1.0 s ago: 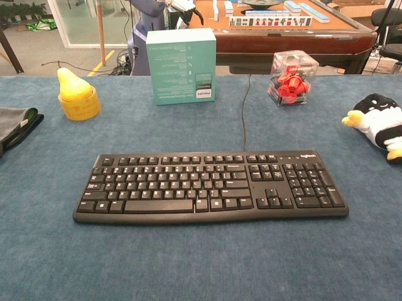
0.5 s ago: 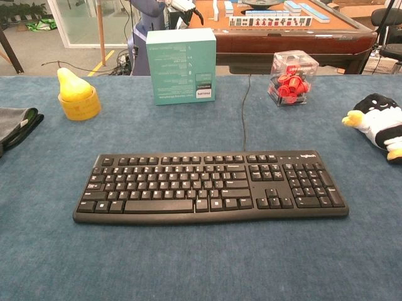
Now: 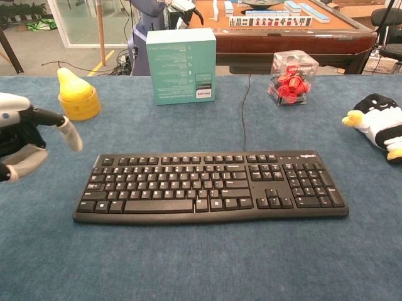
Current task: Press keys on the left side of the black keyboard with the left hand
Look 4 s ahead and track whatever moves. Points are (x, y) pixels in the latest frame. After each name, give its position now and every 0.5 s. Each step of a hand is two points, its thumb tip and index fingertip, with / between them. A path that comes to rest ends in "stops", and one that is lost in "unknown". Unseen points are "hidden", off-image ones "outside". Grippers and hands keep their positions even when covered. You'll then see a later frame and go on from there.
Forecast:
left white five-fingered robot hand: (45, 153)/(78, 149) (96, 153)/(136, 133) (107, 163)/(140, 147) (107, 171)/(137, 158) (104, 176)/(134, 163) (109, 155)/(142, 141) (29, 148)/(66, 117) outside outside

